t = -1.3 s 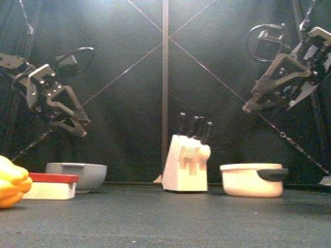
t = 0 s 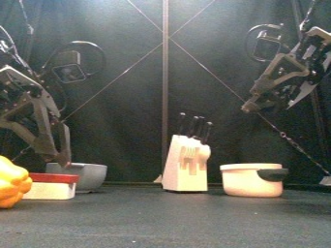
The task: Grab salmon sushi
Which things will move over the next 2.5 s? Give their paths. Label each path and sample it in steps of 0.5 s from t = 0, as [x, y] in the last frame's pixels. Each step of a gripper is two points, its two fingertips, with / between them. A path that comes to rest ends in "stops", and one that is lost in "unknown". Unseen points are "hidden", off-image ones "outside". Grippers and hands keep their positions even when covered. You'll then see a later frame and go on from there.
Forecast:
robot's left gripper: [74, 163]/[54, 155] [76, 177]/[56, 173] [80, 172]/[60, 168] [73, 161]/[47, 159] [70, 176]/[46, 179] [67, 185]/[44, 191]

